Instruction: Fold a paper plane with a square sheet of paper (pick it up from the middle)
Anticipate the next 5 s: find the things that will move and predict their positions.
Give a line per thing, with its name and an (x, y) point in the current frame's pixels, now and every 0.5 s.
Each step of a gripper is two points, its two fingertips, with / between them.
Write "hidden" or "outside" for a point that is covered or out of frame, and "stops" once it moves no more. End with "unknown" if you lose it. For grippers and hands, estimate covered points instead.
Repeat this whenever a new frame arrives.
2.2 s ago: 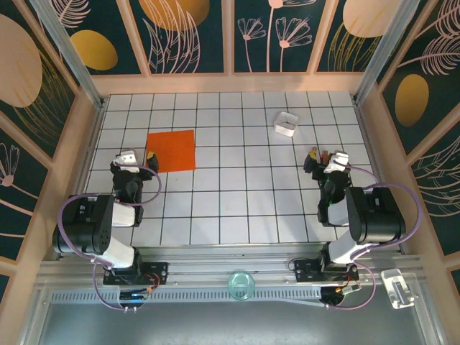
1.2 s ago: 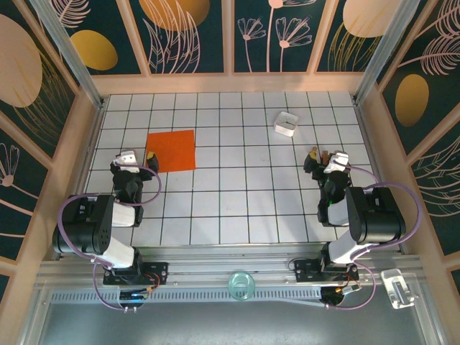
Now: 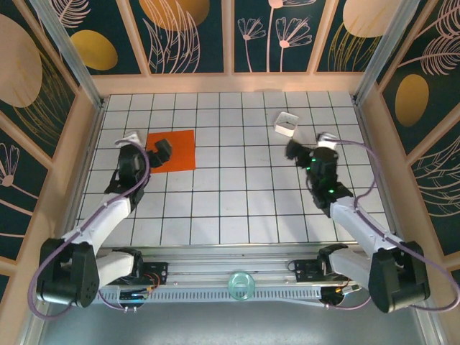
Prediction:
orange paper sheet: (171, 151) (171, 152) (187, 161) (213, 176) (213, 176) (213, 176) (216, 177) (227, 180) (237, 183) (236, 188) (235, 193)
robot's left gripper: (139, 151)/(162, 142) (159, 152)/(182, 147) (179, 164)/(199, 165) (207, 176)/(231, 179) (204, 170)/(228, 171) (202, 174)/(225, 174) (204, 174)/(222, 174) (233, 172)/(238, 170) (232, 189)/(236, 186) (229, 194)/(234, 192) (228, 194)/(234, 193)
robot's right gripper: (295, 141)/(319, 149) (259, 156)/(281, 160) (270, 152)/(293, 157) (283, 152)/(305, 159) (280, 158)/(302, 164) (279, 159)/(301, 165) (279, 159)/(301, 165) (279, 160)/(301, 166) (255, 170)/(270, 171) (245, 184)/(249, 185) (241, 185)/(243, 186)

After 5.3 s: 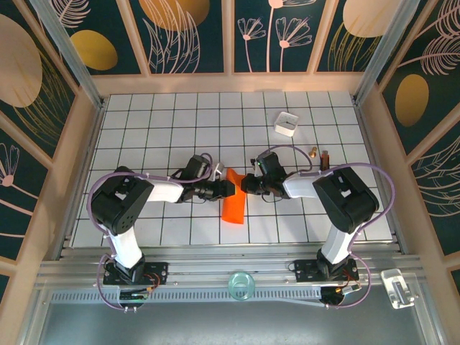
robot's right gripper: (242, 187)/(243, 187) (242, 187)/(243, 187) (240, 184)/(242, 184) (252, 169)/(256, 170) (254, 172)/(259, 173) (253, 173)/(258, 174) (252, 174)/(257, 175) (252, 174)/(257, 175) (252, 175)/(256, 176) (243, 190)/(243, 190) (245, 187)/(245, 187)

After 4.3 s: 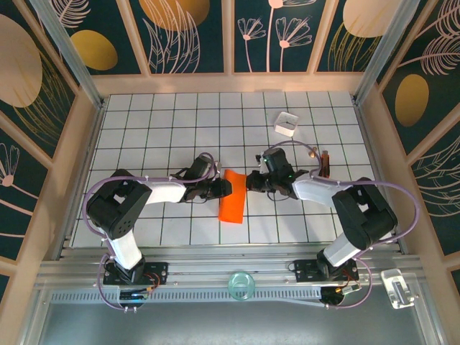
robot's left gripper: (224, 193)/(230, 192) (224, 193)/(230, 192) (224, 193)/(231, 192) (224, 193)/(231, 192) (224, 193)/(231, 192) (224, 193)/(231, 192) (224, 193)/(231, 192) (221, 191)/(234, 189) (227, 188)/(228, 188) (221, 190)/(225, 190) (223, 177)/(225, 177)
robot's right gripper: (247, 183)/(247, 183) (244, 189)/(244, 189) (250, 182)/(250, 182) (245, 186)/(245, 186) (240, 191)/(240, 191) (241, 196)/(241, 196) stops

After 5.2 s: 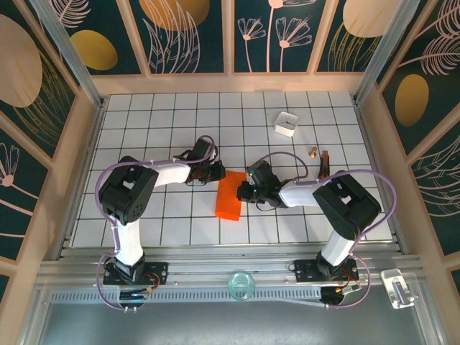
robot's left gripper: (221, 174)/(223, 174) (227, 172)/(228, 171) (220, 173)/(223, 172) (220, 190)/(220, 190) (220, 201)/(221, 200) (219, 203)/(221, 203) (214, 211)/(216, 211) (210, 211)/(212, 211) (219, 197)/(220, 197) (223, 194)/(224, 193) (220, 196)/(221, 195)

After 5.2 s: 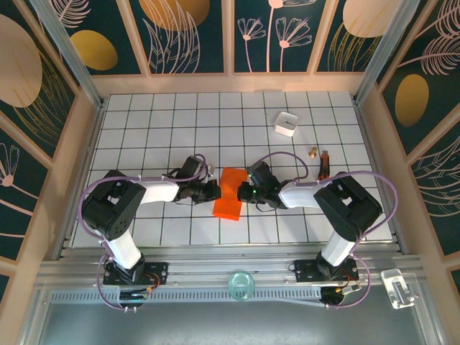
robot's right gripper: (241, 195)/(241, 195) (241, 193)/(241, 193) (223, 181)/(223, 181) (220, 184)/(220, 184) (220, 183)/(220, 183) (222, 176)/(222, 176) (221, 169)/(221, 169) (233, 152)/(233, 152) (224, 163)/(224, 163) (220, 174)/(220, 174) (221, 175)/(221, 175)

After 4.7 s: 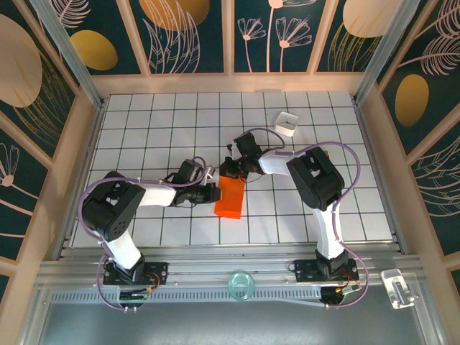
robot's left gripper: (220, 197)/(220, 197) (218, 190)/(220, 190) (221, 186)/(222, 186) (220, 191)/(220, 191) (220, 200)/(220, 200) (219, 211)/(219, 211) (216, 222)/(217, 222) (218, 201)/(220, 200) (228, 214)/(230, 214) (226, 176)/(227, 176) (224, 183)/(225, 183)
robot's right gripper: (220, 174)/(220, 174) (221, 175)/(221, 175) (221, 175)/(221, 175) (221, 174)/(221, 174) (221, 174)/(221, 174) (221, 174)/(221, 174) (221, 174)/(221, 174) (228, 167)/(230, 167) (255, 174)/(258, 175) (254, 188)/(258, 188) (246, 199)/(251, 200)

